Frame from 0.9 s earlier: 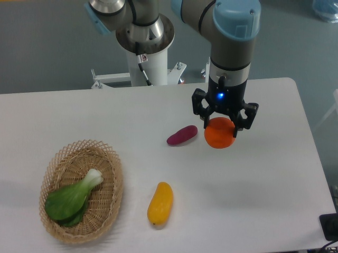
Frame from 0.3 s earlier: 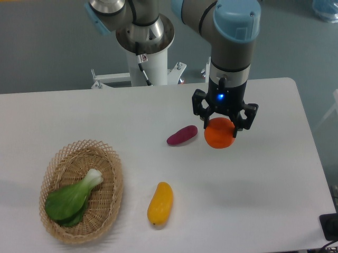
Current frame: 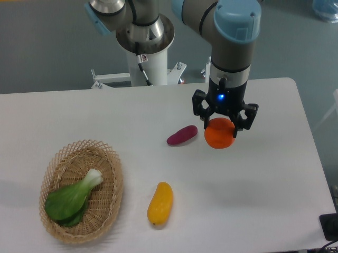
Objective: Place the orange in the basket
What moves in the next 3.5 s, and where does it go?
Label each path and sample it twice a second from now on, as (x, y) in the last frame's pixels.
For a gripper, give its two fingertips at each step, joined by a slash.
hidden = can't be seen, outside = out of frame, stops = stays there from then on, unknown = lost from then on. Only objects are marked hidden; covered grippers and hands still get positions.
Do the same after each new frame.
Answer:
orange: (220, 133) (193, 148) (152, 171) (99, 199) (90, 208) (86, 214) (91, 216) (92, 217)
gripper: (231, 134)/(210, 129) (224, 142)/(203, 137) (149, 168)/(129, 167) (108, 197)/(87, 199) (98, 204)/(78, 205) (97, 212)/(74, 212) (101, 210)/(69, 211) (101, 211)/(68, 211)

